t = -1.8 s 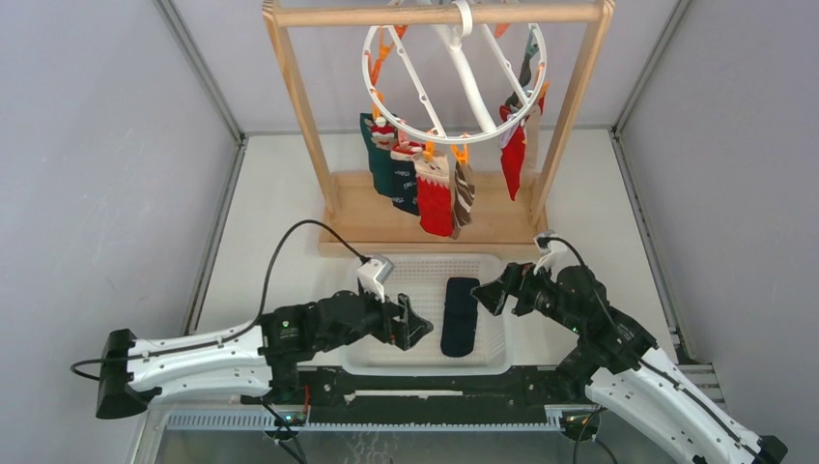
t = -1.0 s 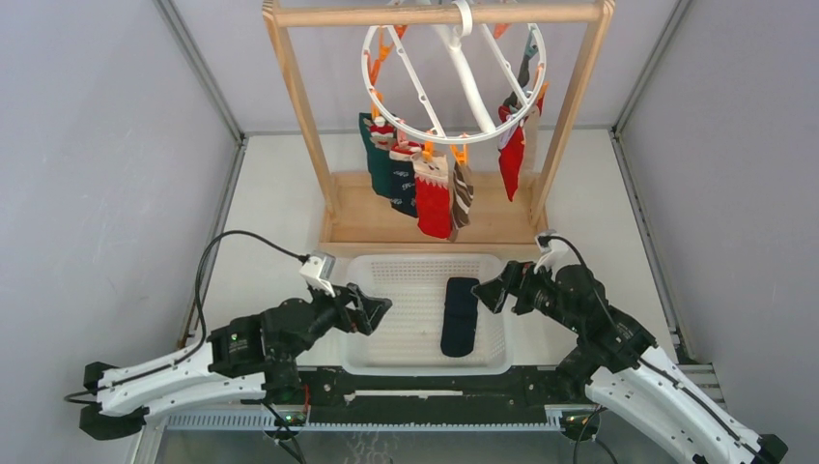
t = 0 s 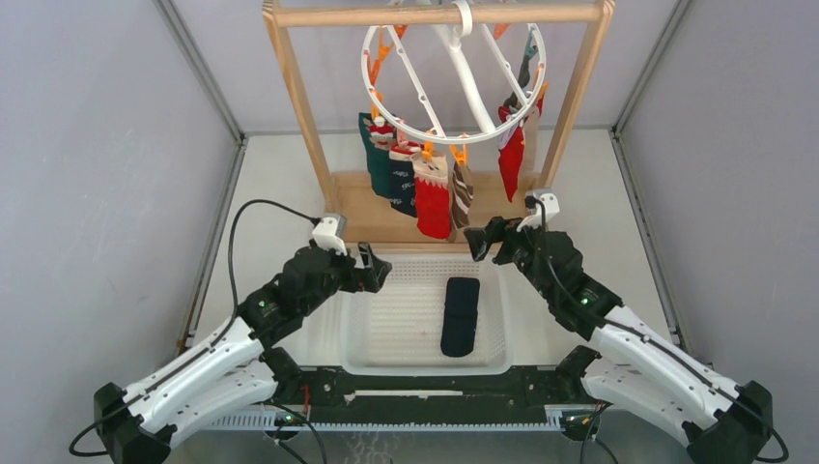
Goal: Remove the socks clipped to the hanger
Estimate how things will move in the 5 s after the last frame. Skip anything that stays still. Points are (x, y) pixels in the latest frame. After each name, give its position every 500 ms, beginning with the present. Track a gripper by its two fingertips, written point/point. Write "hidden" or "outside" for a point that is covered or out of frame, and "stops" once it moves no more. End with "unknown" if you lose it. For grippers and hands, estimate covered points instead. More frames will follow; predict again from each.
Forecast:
brown striped sock: (461, 196) (463, 195) (465, 194) (467, 195) (469, 204) (470, 210) (470, 214) stops
robot's left gripper: (356, 260)/(388, 264) (360, 257)/(392, 262) (362, 258)/(394, 263) (362, 257)/(394, 263) (362, 255)/(393, 261) (357, 242)/(387, 248) (365, 221)/(393, 226) (389, 202)/(415, 207) (421, 190)/(446, 199) (441, 179)/(466, 188) (449, 172)/(476, 179)
robot's right gripper: (467, 230)/(497, 225) (458, 220)/(481, 216) (454, 213)/(473, 210) (462, 210)/(462, 210) (456, 216)/(456, 216) (452, 227)/(452, 227) stops

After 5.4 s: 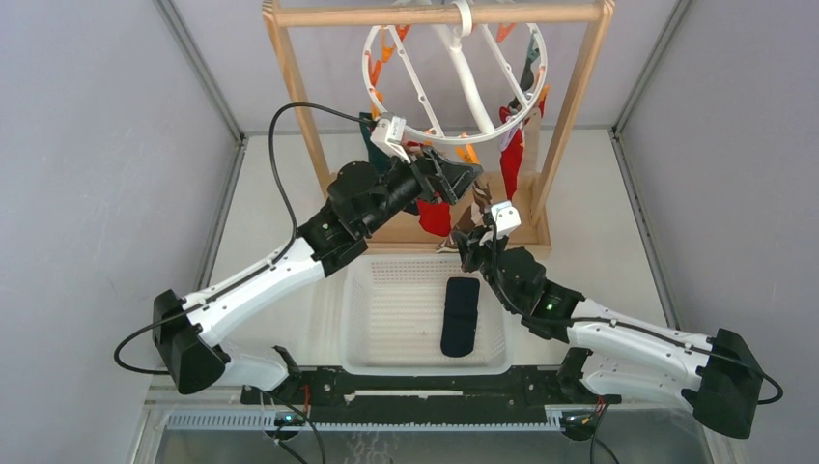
robot's left gripper: (450, 161)/(480, 167) (448, 158)/(477, 162) (452, 153)/(476, 155) (453, 151)/(474, 153) (448, 149)/(469, 150) (447, 148)/(469, 148) (451, 150)/(473, 149) (453, 154)/(472, 152) (453, 153)/(471, 151) stops

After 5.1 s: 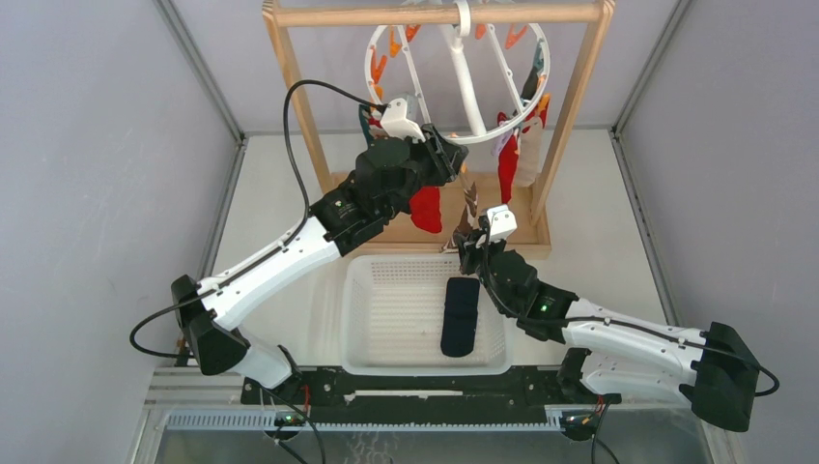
brown striped sock: (466, 217) (466, 217) (467, 217) (473, 218) (479, 226) (481, 247) (483, 249) (472, 258) (451, 276) (423, 289) (401, 289)
robot's left gripper: (453, 150)/(465, 148) (453, 149)/(462, 148) (453, 149)/(462, 148) (453, 149)/(462, 148) (453, 149)/(462, 148) (451, 149)/(459, 148) (442, 159)/(466, 157) (433, 180)/(470, 180) (404, 201)/(439, 207) (363, 243)/(395, 248) (349, 259)/(379, 263)
robot's right gripper: (458, 234)/(458, 234) (458, 234)/(458, 234) (458, 234)/(458, 234) (468, 233)/(468, 233) (476, 245)/(476, 245) (486, 249)/(486, 249) (486, 251)/(486, 251) (473, 257)/(473, 257) (454, 276)/(454, 276) (421, 288)/(421, 288) (401, 277)/(401, 277)

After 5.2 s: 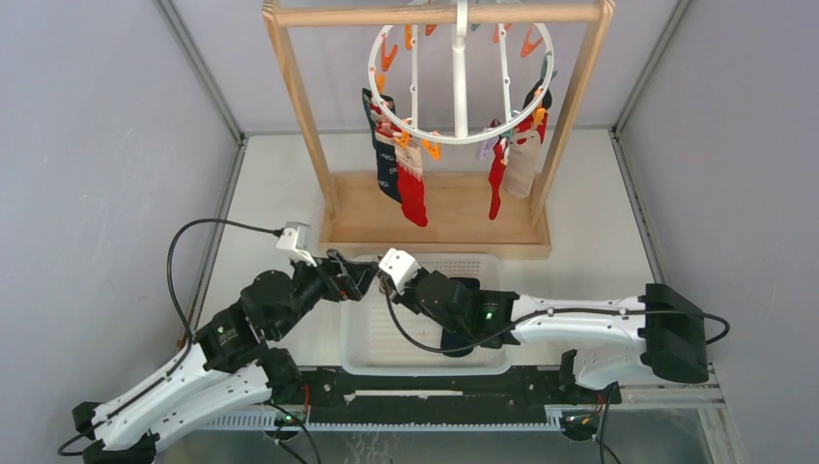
brown striped sock: (394, 288) (388, 311) (385, 326) stops
robot's right gripper: (397, 276)/(397, 276) (391, 300)/(391, 300) (393, 350)/(403, 327) (400, 342)/(424, 308) (456, 282)/(490, 264) (475, 259)/(507, 250) (463, 259)/(492, 248) (450, 254)/(477, 244) (434, 231)/(457, 222) (421, 219)/(439, 212) (412, 212)/(429, 207)

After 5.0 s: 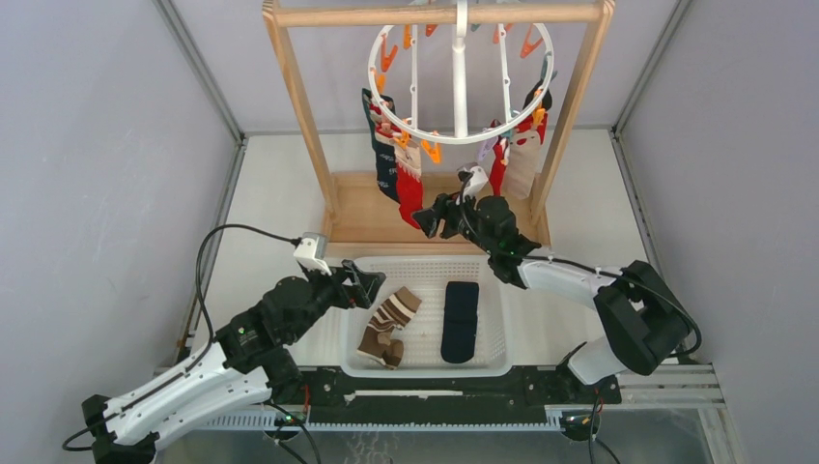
red sock with beige cuff: (411, 186) (409, 187) (405, 192) (407, 201) (417, 209) (429, 216) stops
robot's left gripper: (352, 269)/(383, 274) (353, 273)/(384, 277) (353, 272)/(383, 277) (354, 270)/(386, 275) (363, 254)/(394, 264) (383, 250)/(412, 266) (402, 251)/(428, 270) (420, 253)/(430, 261) (425, 255)/(426, 256) (423, 261)/(423, 261) (417, 257)/(417, 257)
robot's right gripper: (413, 213)/(431, 207) (411, 209)/(415, 208) (406, 217)/(406, 217) (405, 229)/(405, 229) (411, 252)/(411, 252) (423, 266)/(423, 266) (433, 256)/(433, 256) (434, 258)/(434, 258) (437, 258)/(437, 258) (437, 262)/(442, 258) (442, 252)/(459, 240)

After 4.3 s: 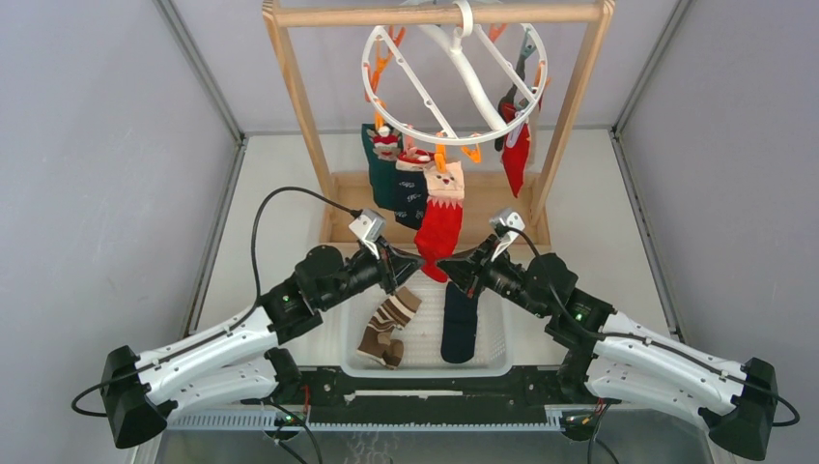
red sock with beige cuff: (440, 222) (436, 219) (432, 216) (425, 212) (417, 206) (409, 204) (406, 204) (404, 206) (411, 212) (415, 218) (423, 222)
robot's left gripper: (424, 259)/(424, 259) (420, 261)/(420, 261) (413, 250)/(413, 250) (397, 238)/(397, 238) (380, 223)/(380, 223) (380, 225)/(380, 225) (387, 231)/(387, 231) (388, 236)/(388, 236) (394, 244)/(394, 244) (402, 256)/(402, 256) (414, 267)/(414, 267)
robot's right gripper: (438, 259)/(439, 258) (437, 262)/(452, 251) (455, 229)/(473, 218) (449, 204)/(465, 192) (431, 189)/(446, 175) (419, 170)/(436, 154) (412, 165)/(429, 150) (405, 168)/(424, 152) (423, 170)/(444, 157) (431, 165)/(449, 154) (428, 173)/(442, 162)

